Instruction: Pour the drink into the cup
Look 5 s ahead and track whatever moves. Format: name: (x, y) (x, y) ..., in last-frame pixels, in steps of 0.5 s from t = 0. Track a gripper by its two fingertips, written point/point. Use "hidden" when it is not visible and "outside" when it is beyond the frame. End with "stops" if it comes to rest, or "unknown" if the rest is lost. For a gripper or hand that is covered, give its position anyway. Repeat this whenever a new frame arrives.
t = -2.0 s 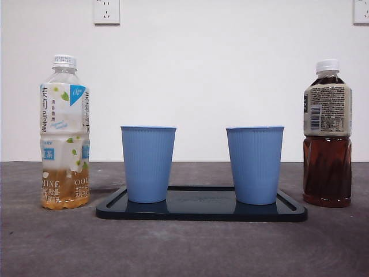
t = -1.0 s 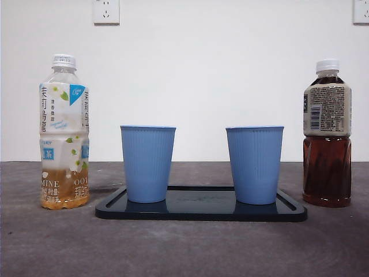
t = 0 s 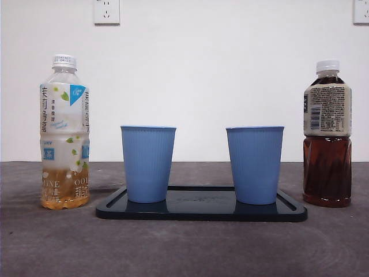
dark tea bottle: (327, 136) (327, 136) (327, 136) (327, 136) (327, 136) (327, 136) (327, 136) (327, 136) (327, 136) (327, 136) (325, 118)
right gripper: outside outside outside outside outside outside (334, 79)/(368, 91) (310, 107)/(367, 116) (301, 128)/(354, 134) (305, 133)/(345, 137) (302, 119)/(336, 118)

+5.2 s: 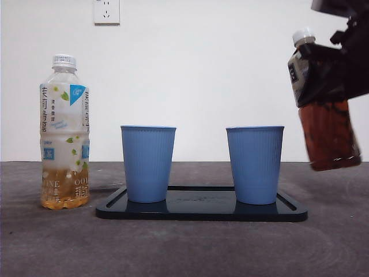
dark tea bottle: (323, 103) (337, 66) (337, 65) (335, 69) (335, 72) (335, 75) (335, 81) (337, 96) (337, 118) (336, 136) (336, 137)
right gripper: (298, 106)/(333, 100) (327, 78)/(348, 58) (338, 86)/(344, 59) (341, 91)/(341, 64) (343, 93)/(340, 67) (341, 96)/(339, 69) (332, 96)/(341, 73) (321, 103)/(347, 90) (316, 122)/(350, 119) (313, 136)/(351, 136) (310, 127)/(359, 127)

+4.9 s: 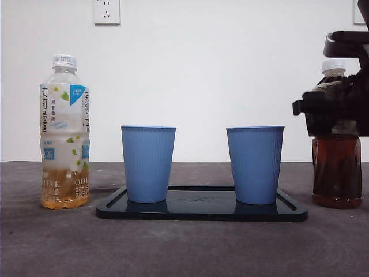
jasmine tea bottle with white label: (65, 135) (65, 135) (65, 135) (65, 135) (65, 135) (65, 135) (65, 135) (65, 135) (66, 135) (62, 117) (52, 71)
left gripper: outside outside outside outside (38, 41)/(1, 64) (62, 81)/(10, 102) (85, 103)/(35, 119) (94, 115)/(48, 127) (89, 122)/(53, 130) (84, 105)/(49, 112) (76, 59)/(40, 64)
right gripper: (309, 135)/(357, 135) (314, 97)/(363, 98) (325, 55)/(368, 57) outside outside outside outside outside outside outside outside

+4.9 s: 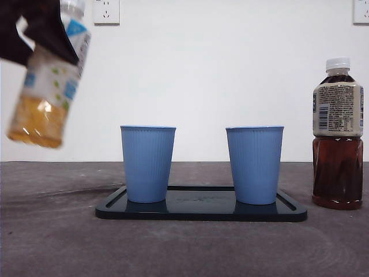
jasmine tea bottle with white label: (53, 75) (42, 42) (55, 70) (68, 82) (64, 80) (58, 82) (59, 85) (62, 71) (54, 55) (55, 83) (66, 108)
left gripper: (78, 62)/(42, 69) (64, 35)/(33, 28) (80, 72)/(59, 56) (88, 95)/(77, 73) (80, 99)/(75, 75) (73, 103)/(70, 78) (75, 106)/(70, 82) (85, 83)/(66, 63) (80, 53)/(44, 42) (78, 77)/(39, 76) (87, 101)/(49, 103)

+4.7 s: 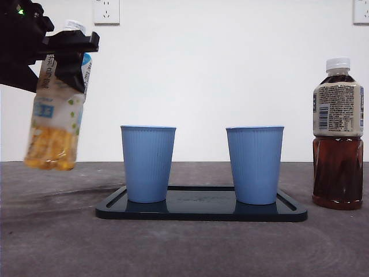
jasmine tea bottle with white label: (62, 99) (68, 113) (73, 127) (73, 134) (77, 134) (80, 135) stops
left gripper: (83, 92)/(44, 94) (90, 106)/(52, 109) (95, 119)/(57, 122) (95, 125)/(57, 128) (102, 99)/(51, 107) (86, 60)/(28, 76) (76, 35)/(13, 57) outside outside outside outside

